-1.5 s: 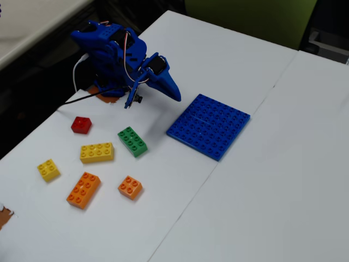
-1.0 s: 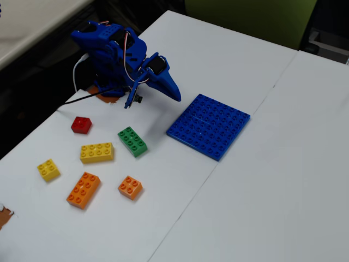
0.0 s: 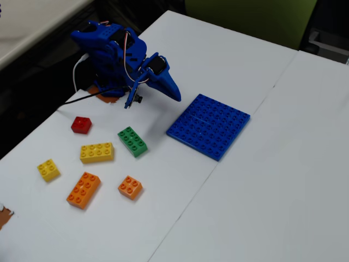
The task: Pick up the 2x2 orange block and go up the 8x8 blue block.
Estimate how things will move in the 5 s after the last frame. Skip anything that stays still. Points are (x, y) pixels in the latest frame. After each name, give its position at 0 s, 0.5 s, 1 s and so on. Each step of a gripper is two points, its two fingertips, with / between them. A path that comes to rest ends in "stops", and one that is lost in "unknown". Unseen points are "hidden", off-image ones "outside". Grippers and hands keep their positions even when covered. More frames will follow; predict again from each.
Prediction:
blue robot gripper: (179, 101)/(181, 100) (176, 102)/(178, 101) (172, 104)/(175, 102) (167, 109)/(170, 107) (151, 130)/(155, 129) (134, 152)/(138, 152) (123, 165)/(131, 166) (124, 172)/(138, 177) (124, 178)/(142, 186) (123, 182)/(140, 191) (122, 186)/(139, 195)

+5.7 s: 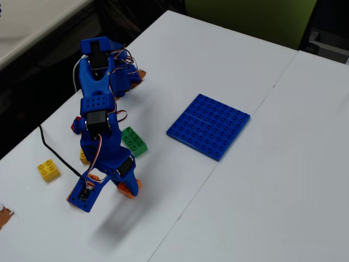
orange 2x2 block: (129, 187) (126, 181) (126, 156) (162, 122) (188, 98) (199, 91) (205, 89) (207, 88) (210, 88) (210, 90) (210, 92)
blue robot gripper: (122, 187)/(136, 196) (117, 182)/(133, 189) (117, 160)/(138, 161) (154, 130)/(174, 122) (183, 107)/(197, 96) (197, 100)/(208, 88) (204, 98)/(214, 85) (206, 98)/(217, 85) (207, 97)/(219, 84) (208, 99)/(219, 86) (209, 102)/(220, 89)

